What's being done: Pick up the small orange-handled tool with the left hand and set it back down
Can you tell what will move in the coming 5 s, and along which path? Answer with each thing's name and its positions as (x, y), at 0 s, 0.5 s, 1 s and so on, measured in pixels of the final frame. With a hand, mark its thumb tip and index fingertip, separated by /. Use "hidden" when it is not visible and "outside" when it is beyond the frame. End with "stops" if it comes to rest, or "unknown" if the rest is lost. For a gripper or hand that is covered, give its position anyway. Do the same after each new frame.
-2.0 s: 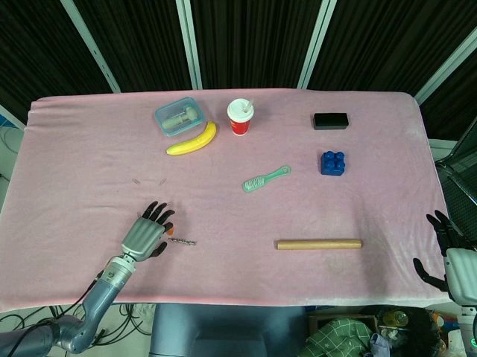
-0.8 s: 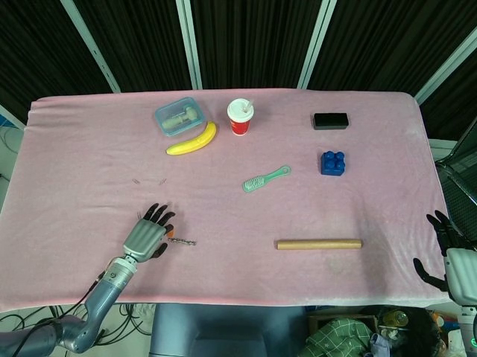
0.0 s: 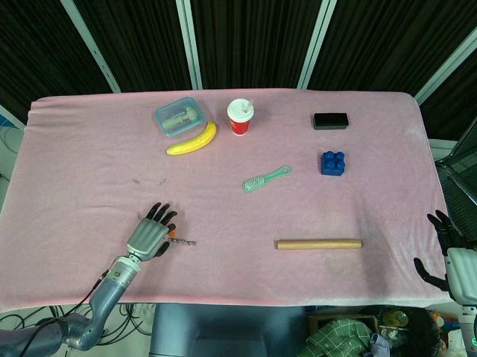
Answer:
silver magnetic rod: (182, 241) (183, 242) (180, 241) (174, 228) (167, 213) (163, 198) (153, 197) (157, 200) (159, 193) (152, 175) (149, 176)
left robot hand: (168, 242)/(171, 237) (170, 240)/(172, 238) (169, 237)/(171, 235) (164, 225)/(165, 222) (161, 212)/(163, 210) (160, 197)/(162, 195) (150, 197)/(152, 194) (152, 199)/(154, 196) (153, 190)/(155, 188) (145, 173)/(148, 170) (142, 174)/(145, 171)

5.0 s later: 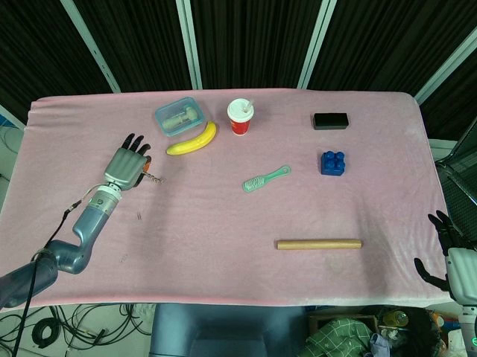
silver magnetic rod: (149, 176) (150, 175) (141, 167) (117, 174) (118, 173) (125, 174) (129, 173) (136, 180) (143, 205) (137, 209) (132, 208)
metal paper clip: (162, 181) (162, 179) (154, 171) (129, 178) (130, 177) (136, 178) (141, 175) (148, 182) (155, 208) (148, 213) (144, 210)
metal paper clip: hidden hidden (136, 181) (136, 181) (136, 181) (137, 181) (140, 179) (147, 187) (154, 213) (148, 218) (144, 216)
left robot hand: (142, 174)/(145, 171) (144, 174)/(146, 172) (136, 167)/(138, 164) (112, 172)/(114, 170) (113, 172)/(115, 170) (120, 173)/(122, 170) (123, 172)/(126, 169) (129, 179)/(132, 176) (138, 203)/(140, 200) (132, 208)/(135, 206) (127, 207)/(129, 204)

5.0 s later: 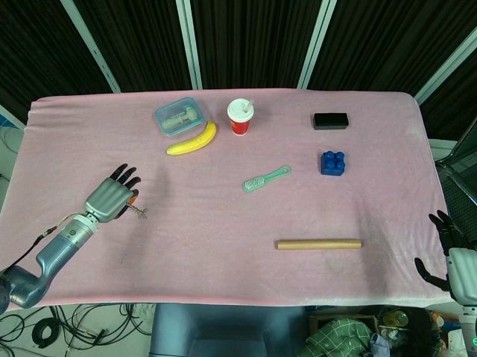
silver magnetic rod: (132, 208) (130, 206) (130, 214) (123, 231) (118, 243) (115, 249) (113, 252) (114, 253) (115, 249) (129, 238) (149, 223)
metal paper clip: (144, 210) (142, 208) (142, 217) (135, 234) (129, 245) (126, 252) (124, 255) (124, 256) (126, 252) (140, 240) (161, 225)
metal paper clip: (144, 216) (142, 213) (141, 221) (134, 239) (129, 251) (125, 258) (123, 261) (124, 261) (124, 257) (139, 245) (160, 229)
metal paper clip: (139, 215) (138, 213) (137, 221) (130, 238) (125, 250) (121, 256) (119, 259) (120, 260) (121, 255) (136, 244) (157, 228)
metal paper clip: (124, 258) (124, 258) (124, 258) (124, 258) (124, 258) (124, 258) (124, 258) (125, 258) (126, 254) (140, 242) (161, 226)
left robot hand: (127, 207)/(129, 204) (125, 205)/(127, 202) (124, 213)/(126, 210) (117, 229)/(120, 227) (113, 242)/(116, 239) (110, 248)/(113, 246) (109, 252)/(112, 249) (109, 252)/(112, 249) (110, 248)/(113, 246) (122, 236)/(125, 234) (142, 222)/(144, 220)

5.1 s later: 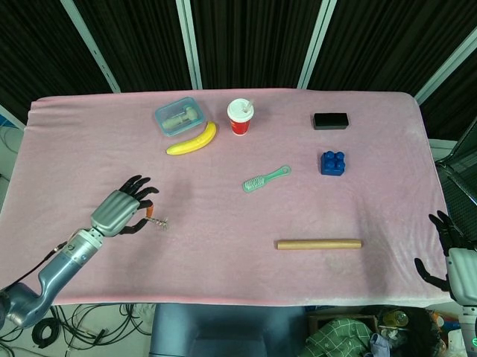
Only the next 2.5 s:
silver magnetic rod: (154, 220) (174, 215) (174, 217) (163, 221) (153, 226) (151, 227)
metal paper clip: (165, 222) (185, 215) (184, 217) (173, 222) (165, 230) (163, 231)
metal paper clip: (164, 226) (183, 221) (183, 222) (173, 226) (164, 233) (162, 234)
metal paper clip: (161, 225) (181, 219) (182, 220) (171, 225) (162, 231) (160, 233)
metal paper clip: (165, 223) (185, 217) (185, 219) (174, 224) (165, 231) (163, 233)
left robot hand: (146, 219)/(148, 217) (164, 214)/(166, 212) (164, 216)/(166, 214) (150, 220)/(155, 212) (131, 224)/(144, 201) (107, 223)/(124, 192)

